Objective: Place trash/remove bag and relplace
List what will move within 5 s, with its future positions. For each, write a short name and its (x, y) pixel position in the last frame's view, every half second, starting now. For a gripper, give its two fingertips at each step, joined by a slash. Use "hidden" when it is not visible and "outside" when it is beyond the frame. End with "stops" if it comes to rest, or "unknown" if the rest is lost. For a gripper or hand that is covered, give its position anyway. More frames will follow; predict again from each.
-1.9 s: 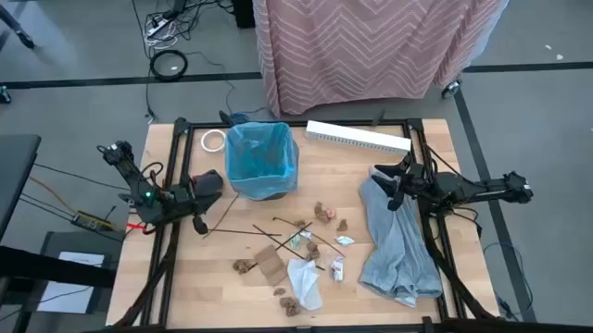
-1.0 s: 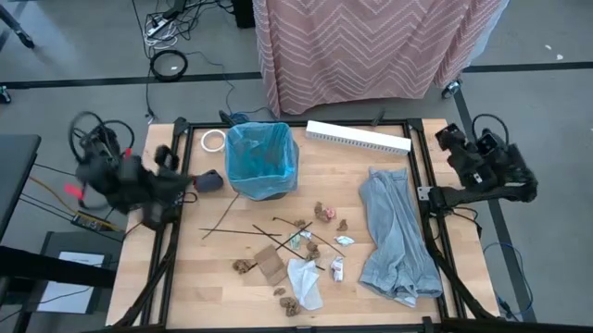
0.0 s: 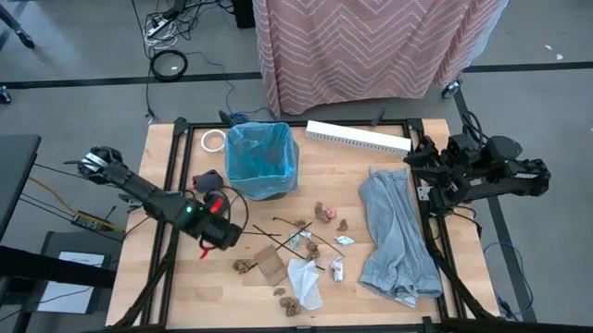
thin brown stick: (221, 216) (221, 216) (221, 217) (226, 219) (240, 230) (247, 193) (245, 122) (250, 100) (253, 89) (262, 92) (258, 119)
thin dark stick: (240, 232) (240, 232) (240, 232) (243, 238) (243, 248) (243, 253) stops
robot's left gripper: (222, 223)/(226, 226) (220, 220)/(229, 225) (219, 219)/(228, 223) (227, 223)/(227, 223) (237, 232)/(237, 232) (266, 225)/(266, 225) (259, 130)/(259, 130) (226, 81)/(226, 81) (266, 94)/(265, 94) (279, 114)/(279, 114) (264, 136)/(264, 136)

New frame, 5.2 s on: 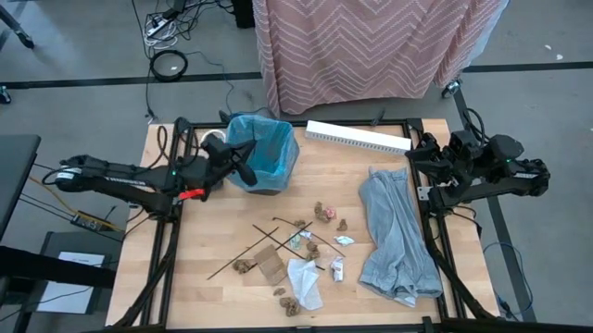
thin brown stick: (252, 132) (246, 140) (250, 150) stops
thin dark stick: (288, 247) (288, 247) (288, 247) (288, 247) (288, 247) (288, 247) (288, 247) (288, 248) (285, 247) (277, 244) (271, 241)
thin dark stick: (280, 247) (280, 247) (280, 247) (280, 247) (280, 247) (280, 247) (280, 247) (280, 247) (282, 244) (286, 238) (289, 233)
curved brown stick: (310, 234) (310, 234) (310, 234) (310, 234) (310, 234) (310, 234) (310, 234) (310, 234) (311, 231) (312, 222) (313, 216)
brown and pink clump: (323, 213) (323, 213) (323, 213) (323, 213) (323, 213) (323, 213) (323, 213) (323, 213) (322, 208) (319, 196) (316, 186)
small brown clump: (299, 224) (299, 224) (299, 224) (299, 224) (299, 224) (299, 224) (299, 224) (299, 224) (299, 216) (298, 198) (297, 183)
brown clump: (312, 251) (312, 251) (312, 251) (312, 251) (312, 251) (312, 251) (312, 251) (312, 251) (311, 243) (306, 225) (303, 211)
green and white wrapper: (298, 240) (298, 240) (298, 240) (298, 240) (298, 240) (298, 240) (298, 240) (298, 240) (298, 235) (296, 223) (295, 213)
small white paper scrap: (345, 240) (345, 240) (345, 240) (345, 240) (345, 240) (345, 240) (345, 240) (345, 240) (347, 239) (351, 235) (355, 232)
robot's left gripper: (256, 142)/(256, 142) (251, 149)/(252, 149) (252, 150)/(256, 153) (252, 147)/(257, 153) (257, 215)/(257, 223) (265, 232)/(267, 240) (270, 232)/(273, 239) (271, 232)/(274, 238) (275, 238)/(275, 239) (285, 240)/(285, 240) (267, 235)/(270, 240)
robot's right gripper: (410, 164)/(404, 155) (409, 161)/(404, 152) (410, 161)/(404, 152) (410, 161)/(404, 152) (409, 162)/(403, 153) (408, 162)/(403, 153) (409, 166)/(403, 157) (411, 170)/(404, 161) (411, 170)/(404, 160) (411, 170)/(404, 161) (415, 179)/(406, 169)

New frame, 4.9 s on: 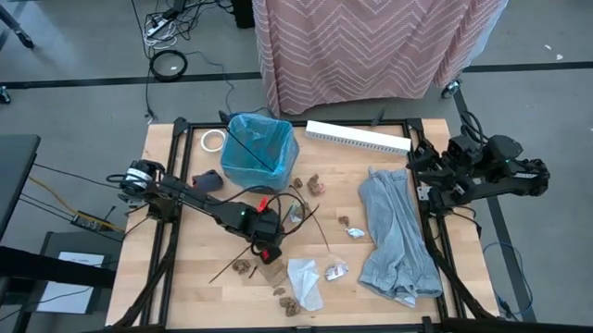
thin dark stick: (242, 254) (242, 254) (242, 254) (239, 257) (260, 245) (263, 190) (253, 118) (257, 127) (263, 138) (276, 141) (280, 142)
robot's left gripper: (267, 237)/(269, 241) (266, 223)/(273, 232) (265, 226)/(270, 233) (271, 235)/(272, 235) (291, 218)/(291, 218) (279, 125)/(279, 125) (260, 89)/(260, 89) (259, 107)/(259, 107) (267, 128)/(269, 130) (280, 141)/(283, 149) (265, 189)/(266, 196)
robot's right gripper: (414, 178)/(406, 168) (416, 182)/(407, 172) (416, 182)/(407, 172) (416, 182)/(407, 172) (413, 184)/(405, 173) (411, 181)/(403, 171) (411, 181)/(403, 171) (411, 182)/(403, 172) (411, 182)/(403, 172) (397, 186)/(391, 177) (342, 223)/(342, 215)

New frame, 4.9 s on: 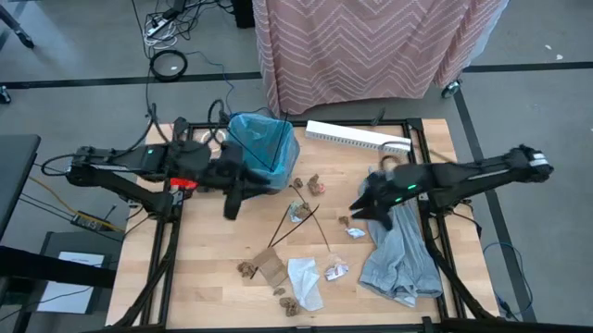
curved brown stick: (313, 216) (313, 216) (313, 216) (313, 216) (318, 218) (341, 194) (334, 164) (310, 148) (296, 142) (284, 141) (281, 142)
brown clump: (303, 211) (303, 211) (303, 211) (303, 211) (301, 220) (305, 227) stops
robot's left gripper: (270, 183)/(270, 190) (253, 208)/(253, 215) (249, 213)/(249, 220) (249, 210)/(249, 217) (249, 206)/(250, 213) (243, 205)/(244, 212) (241, 195)/(242, 202) (238, 192)/(240, 199) (222, 169)/(226, 175) (224, 163)/(229, 168) (225, 163)/(230, 169)
robot's right gripper: (350, 218)/(349, 211) (317, 230)/(320, 223) (310, 228)/(314, 219) (319, 228)/(321, 223) (328, 229)/(328, 229) (358, 204)/(358, 204) (337, 154)/(337, 154) (317, 148)/(317, 148) (311, 132)/(311, 132) (297, 131)/(297, 131) (286, 137)/(285, 136)

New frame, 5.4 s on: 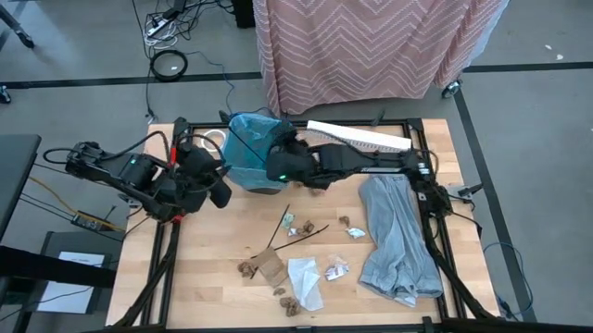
thin dark stick: (290, 243) (290, 243) (290, 243) (290, 243) (290, 243) (290, 243) (297, 236) (304, 206) (310, 172) (306, 154) (295, 147)
robot's right gripper: (288, 133)/(284, 125) (325, 177)/(329, 166) (330, 246)/(328, 235) (320, 237)/(319, 227) (318, 236)/(317, 227) (317, 237)/(317, 229) (324, 233)/(324, 232) (350, 227)/(350, 227) (328, 171)/(328, 171) (332, 98)/(332, 98) (312, 108)/(312, 108)

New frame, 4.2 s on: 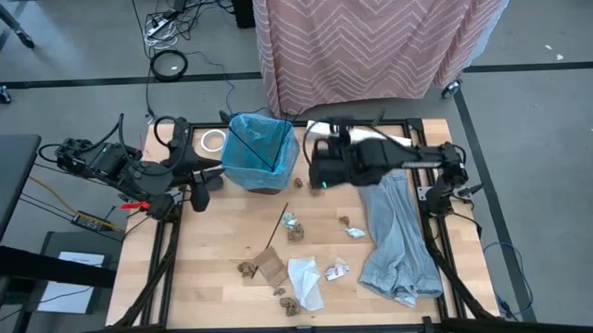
thin dark stick: (313, 158) (302, 151) (291, 144) (282, 138) stops
robot's left gripper: (223, 162)/(226, 169) (222, 161)/(225, 167) (222, 160)/(225, 165) (224, 160)/(228, 166) (227, 162)/(231, 168) (228, 160)/(230, 166) (259, 215)/(262, 219) (271, 226)/(275, 229) (286, 214)/(290, 217) (299, 218)/(299, 218) (291, 208)/(291, 208)
robot's right gripper: (332, 135)/(332, 135) (317, 97)/(317, 97) (308, 113)/(308, 113) (290, 119)/(290, 119) (288, 127)/(284, 125) (300, 129)/(301, 121) (350, 129)/(362, 121) (354, 148)/(364, 139) (356, 158)/(367, 149) (359, 166)/(368, 156) (359, 166)/(368, 157)

